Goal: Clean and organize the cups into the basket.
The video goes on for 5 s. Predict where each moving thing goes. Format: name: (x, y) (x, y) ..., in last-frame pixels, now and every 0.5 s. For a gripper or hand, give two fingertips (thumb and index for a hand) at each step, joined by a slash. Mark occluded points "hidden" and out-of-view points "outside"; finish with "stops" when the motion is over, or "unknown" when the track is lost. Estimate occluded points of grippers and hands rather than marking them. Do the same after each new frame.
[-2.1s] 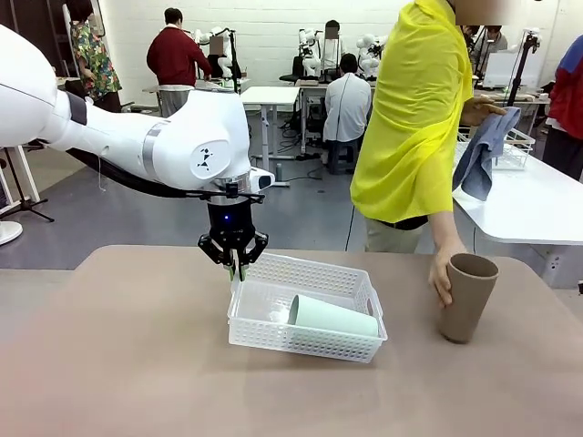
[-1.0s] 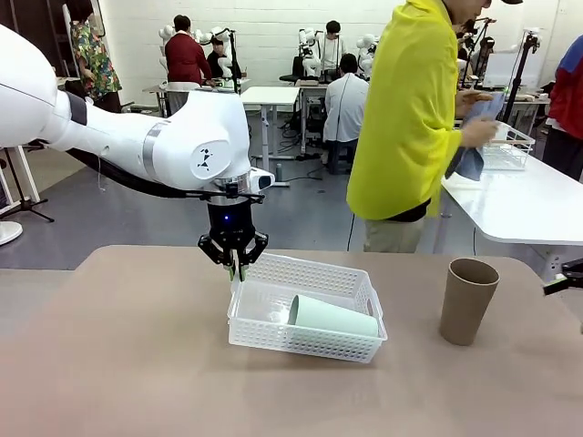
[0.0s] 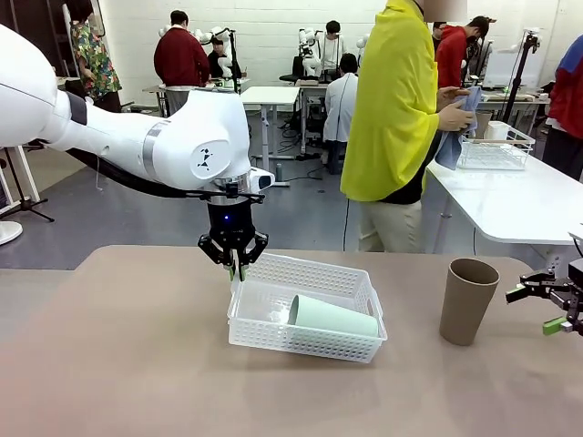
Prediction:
brown cup: (468, 300) (468, 300) (468, 300) (468, 300) (467, 300) (466, 301) (466, 303) (465, 304) (487, 233) (474, 202) (405, 248)
blue cloth: (457, 128) (459, 127) (472, 127) (472, 125) (473, 128) (477, 125) (485, 115) (494, 105) (496, 109) (490, 107) hidden
hand on the left: (463, 103)/(474, 114) (461, 108)/(468, 120) (484, 94)/(487, 102) (484, 97)/(486, 105) (486, 98)/(490, 103) (487, 95)/(495, 101) (486, 88)/(499, 99) (485, 81)/(504, 96) (478, 86)/(504, 96) (484, 79)/(499, 98) outside
hand on the right: (458, 88)/(470, 93) (461, 88)/(475, 92) (472, 90)/(483, 92) outside outside outside outside outside outside outside outside
robot's right gripper: (510, 300)/(545, 330) (502, 298)/(531, 328) (488, 302)/(509, 331) (475, 300)/(494, 326) (465, 297)/(482, 321) (450, 300)/(469, 324) (436, 306)/(456, 329) (443, 307)/(468, 329) (464, 248)/(494, 271) (456, 220)/(475, 241) (408, 256)/(407, 282)

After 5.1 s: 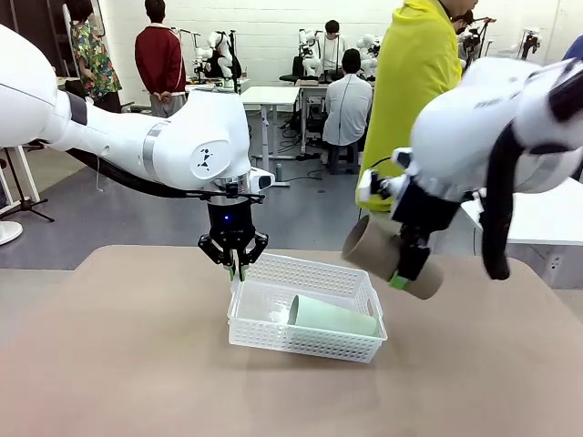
brown cup: (392, 258) (370, 257) (370, 261) (356, 255) (338, 254) (323, 269) (325, 280) (328, 294) stops
blue cloth: hidden hidden hidden hidden (487, 146) hidden (477, 126) hidden hidden (495, 141) (491, 143)
hand on the left: outside outside outside outside outside (483, 98)/(495, 100) (490, 102)/(499, 103) outside outside (500, 96)/(505, 104) (496, 96)/(504, 105)
robot's right gripper: (397, 261)/(395, 288) (372, 259)/(375, 287) (376, 265)/(375, 293) (366, 257)/(367, 285) (340, 253)/(345, 282) (327, 267)/(329, 295) (331, 276)/(333, 305) (331, 274)/(334, 304) (331, 267)/(334, 298) (420, 213)/(419, 246) (526, 246)/(532, 279)

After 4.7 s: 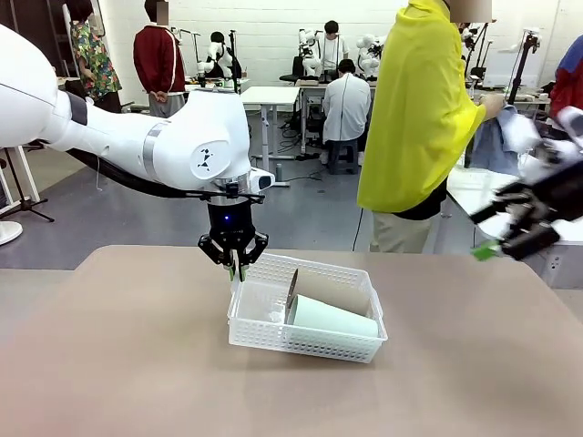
brown cup: hidden hidden hidden (491, 122) (513, 170) (466, 277) (456, 299) stops
blue cloth: (495, 141) (489, 145) (484, 149) (481, 152) (476, 156) (479, 159) (478, 155) (465, 144) (456, 138) (452, 137) (456, 141)
hand on the left: (500, 96)/(505, 104) (493, 97)/(504, 106) (487, 98)/(503, 109) (488, 103)/(512, 116) (504, 153)/(525, 169) (466, 252)/(454, 279) (477, 249)/(450, 265) (482, 139)/(481, 149) (471, 107)/(478, 116) (466, 103)/(475, 111) (475, 100)/(485, 107)
hand on the right: outside outside outside (478, 97)/(487, 100) (498, 98)/(504, 113) (500, 104)/(507, 120) (496, 100)/(503, 115) (476, 93)/(485, 103) (461, 91)/(471, 99) (455, 92)/(465, 99) (461, 92)/(471, 97)
robot's right gripper: (478, 223)/(480, 257) (529, 259)/(536, 292) (542, 251)/(554, 286) (544, 254)/(562, 289) (546, 254)/(564, 289) (546, 254)/(563, 289) (546, 254)/(563, 289) (546, 254)/(564, 289) (542, 261)/(556, 293) (514, 285)/(527, 315) (486, 283)/(497, 310)

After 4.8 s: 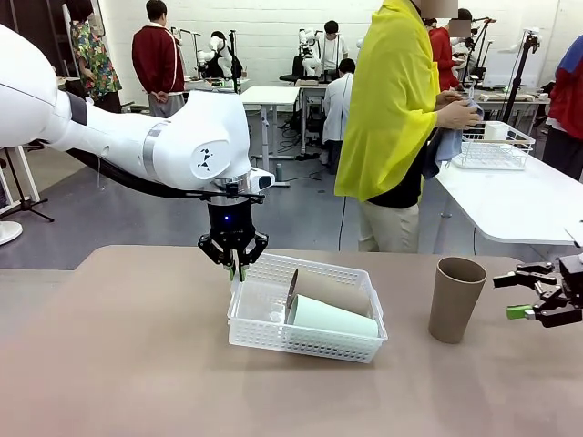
brown cup: (456, 299) (456, 299) (456, 299) (453, 299) (451, 300) (451, 299) (471, 254) (502, 172) (504, 164) (456, 189) (395, 222)
blue cloth: (451, 138) (464, 146) (476, 153) (481, 133) (493, 141) (509, 162) (525, 193) (528, 199) (528, 200) (521, 197) (512, 193)
hand on the left: (467, 102)/(477, 109) (486, 97)/(497, 105) (506, 93)/(517, 100) (516, 120)/(521, 133) (549, 127)/(552, 139) (579, 139)/(581, 148) (578, 178)/(581, 183) outside (527, 189)/(532, 195) (528, 186)/(529, 193) (531, 182)/(524, 191)
hand on the right: (455, 93)/(464, 99) (471, 90)/(481, 93) (488, 86)/(498, 87) (489, 75)/(502, 74) (501, 89)/(513, 90) (513, 105)/(523, 109) outside outside outside outside outside
robot's right gripper: (495, 284)/(507, 312) (483, 284)/(493, 309) (471, 289)/(481, 313) (453, 295)/(465, 320) (440, 297)/(452, 321) (427, 300)/(438, 322) (452, 270)/(457, 290) (488, 169)/(485, 180) (489, 170)/(486, 181) (417, 175)/(422, 196) (359, 240)/(369, 265)

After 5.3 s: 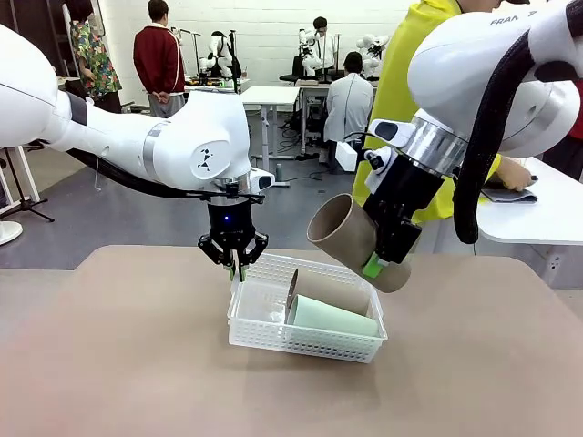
brown cup: (358, 242) (360, 235) (353, 258) (338, 269) (327, 276) (326, 279) (327, 281) (328, 282) (335, 286) stops
blue cloth: (507, 190) (510, 193) (527, 192) (526, 192) (526, 192) (526, 192) (526, 192) (526, 192) (526, 192) (526, 192) hidden
hand on the left: (532, 179)/(522, 190) (527, 192)/(518, 205) (547, 191)/(538, 203) (532, 191)/(526, 204) outside outside outside outside outside outside (444, 241)/(438, 246)
robot's right gripper: (356, 250)/(367, 275) (358, 244)/(369, 269) (355, 259)/(366, 286) (339, 268)/(345, 294) (329, 274)/(332, 300) (326, 274)/(328, 303) (321, 272)/(323, 303) (316, 261)/(317, 292) (336, 242)/(337, 273) (382, 196)/(391, 230) (461, 229)/(476, 263)

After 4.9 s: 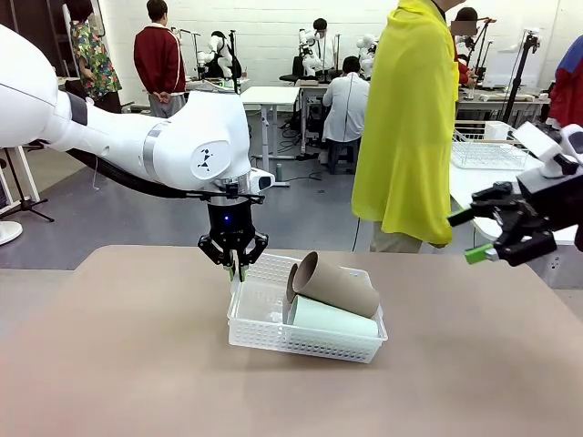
white plastic basket: (307, 310) (307, 310) (307, 310) (307, 310) (307, 310) (264, 301) (221, 292) (188, 285) (188, 285) (160, 272) (141, 263)
mint green cup: (332, 322) (332, 322) (332, 322) (332, 322) (332, 322) (290, 314) (248, 305) (216, 299) (216, 299) (189, 285) (169, 277)
brown cup: (327, 294) (327, 294) (327, 294) (327, 294) (327, 294) (289, 286) (251, 277) (220, 270) (220, 270) (191, 260) (171, 253)
brown cup: (335, 286) (335, 286) (335, 286) (335, 286) (335, 286) (296, 278) (256, 270) (224, 264) (224, 264) (195, 251) (174, 244)
robot's left gripper: (241, 279)/(235, 279) (241, 279)/(235, 279) (241, 279)/(235, 279) (241, 279)/(235, 279) (241, 278)/(234, 278) (196, 271)/(189, 270) (163, 265)/(156, 264) (131, 257)/(124, 256) (130, 258)/(124, 257) (101, 245)/(94, 246) (75, 238)/(68, 238)
robot's right gripper: (451, 223)/(467, 258) (504, 262)/(512, 288) (492, 258)/(503, 286) (493, 258)/(504, 285) (495, 258)/(506, 285) (550, 277)/(560, 285) outside outside outside outside outside

